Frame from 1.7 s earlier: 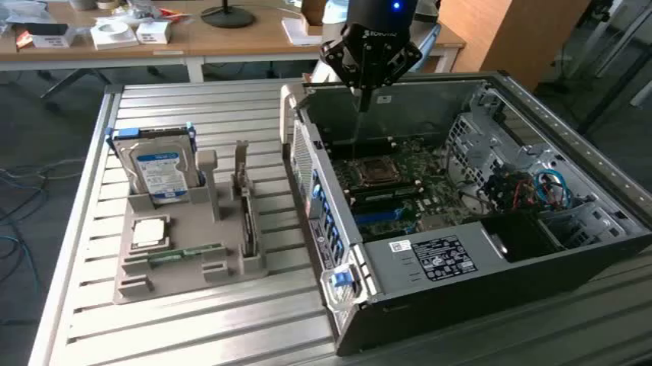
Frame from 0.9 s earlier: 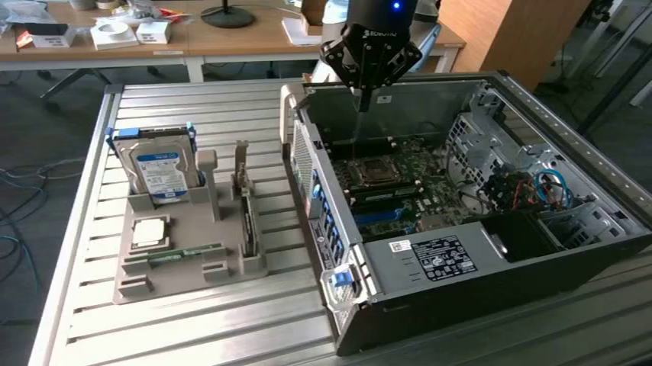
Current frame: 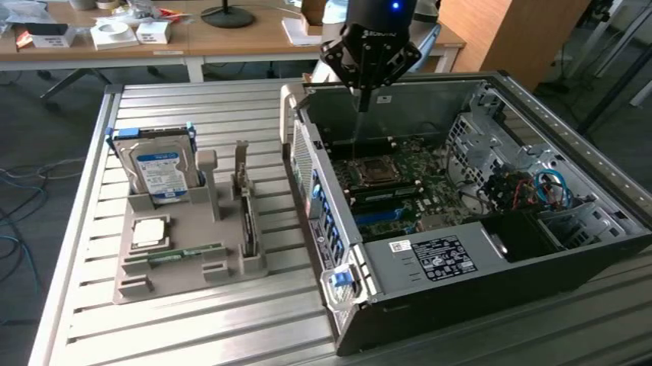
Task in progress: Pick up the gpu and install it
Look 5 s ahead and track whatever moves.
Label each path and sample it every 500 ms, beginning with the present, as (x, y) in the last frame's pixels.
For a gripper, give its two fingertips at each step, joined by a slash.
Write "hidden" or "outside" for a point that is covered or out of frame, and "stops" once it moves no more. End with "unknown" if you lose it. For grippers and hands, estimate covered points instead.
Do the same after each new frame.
gripper: (360, 107)/(359, 107) (357, 107)/(357, 107) (352, 108)/(352, 108) (347, 108)/(347, 108) (342, 109)/(341, 109) (336, 109)/(336, 109) (331, 110)/(330, 110) (324, 111)/(323, 111) (315, 111)/(315, 111) (306, 112)/(306, 112) (299, 113)/(298, 113)

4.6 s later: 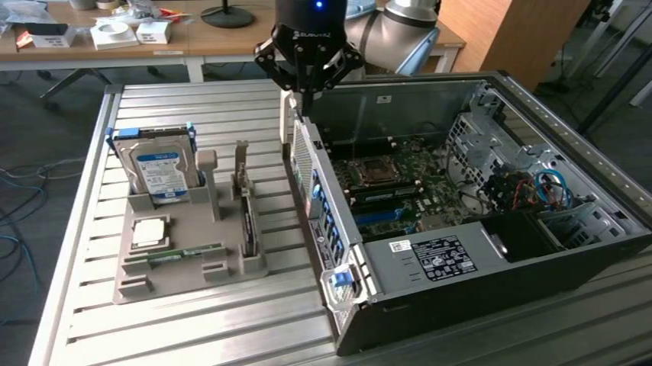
gripper: (305, 112)/(304, 112) (297, 113)/(297, 113) (289, 114)/(289, 114) (280, 115)/(280, 115) (270, 116)/(270, 116) (260, 117)/(260, 117) (251, 118)/(250, 118) (241, 119)/(241, 119) (234, 120)/(233, 120) stops

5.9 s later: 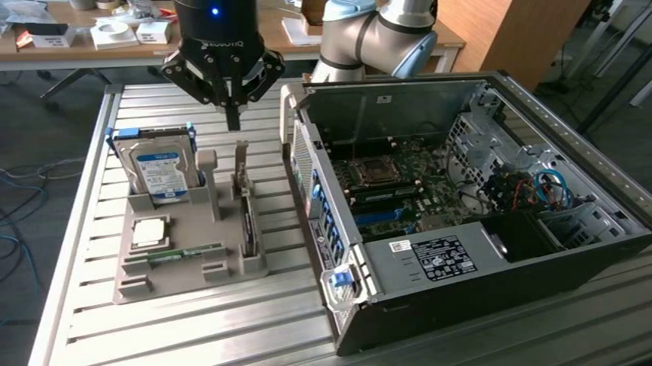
gripper: (234, 127)/(233, 127) (234, 132)/(233, 132) (233, 136)/(233, 136) (233, 137)/(233, 137) (233, 137)/(233, 137) (233, 137)/(233, 137) (237, 137)/(228, 137) (245, 136)/(221, 137) stops

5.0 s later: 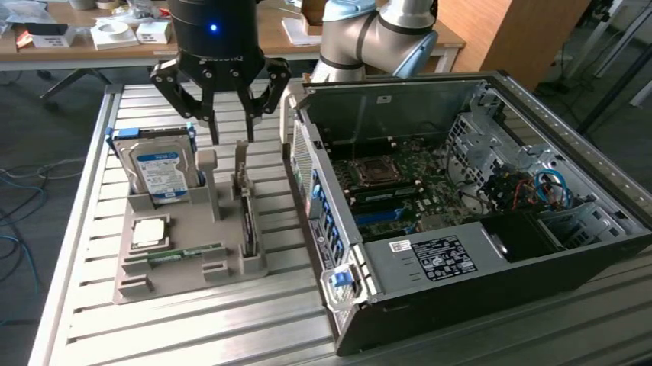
gripper: (249, 139)/(217, 141) (249, 142)/(218, 144) (249, 142)/(218, 144) (249, 143)/(218, 145) (249, 144)/(218, 146) (249, 146)/(218, 148) (249, 147)/(219, 149) (249, 149)/(219, 151) (250, 151)/(219, 153) stops

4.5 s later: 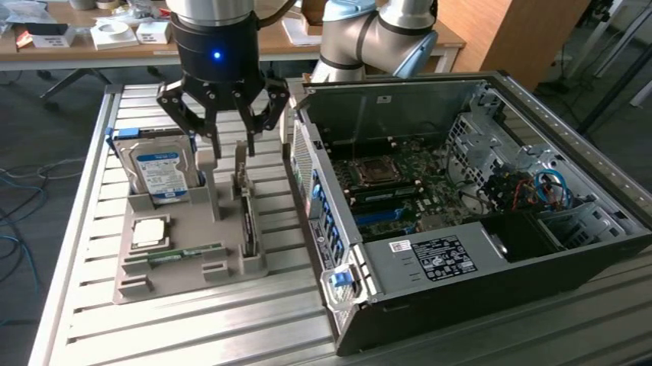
gripper: (250, 153)/(220, 156) (250, 156)/(220, 158) (250, 158)/(221, 161) (250, 161)/(221, 163) (251, 163)/(221, 166) (251, 166)/(222, 168) (251, 168)/(222, 171) (251, 171)/(223, 173) (251, 173)/(223, 176) stops

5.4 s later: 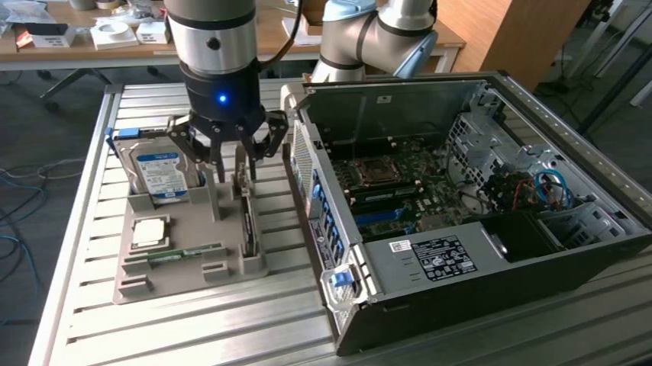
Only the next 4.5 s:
gripper: (252, 177)/(224, 179) (252, 179)/(224, 181) (252, 181)/(224, 183) (252, 183)/(225, 186) (252, 186)/(225, 189) (252, 189)/(226, 191) stops

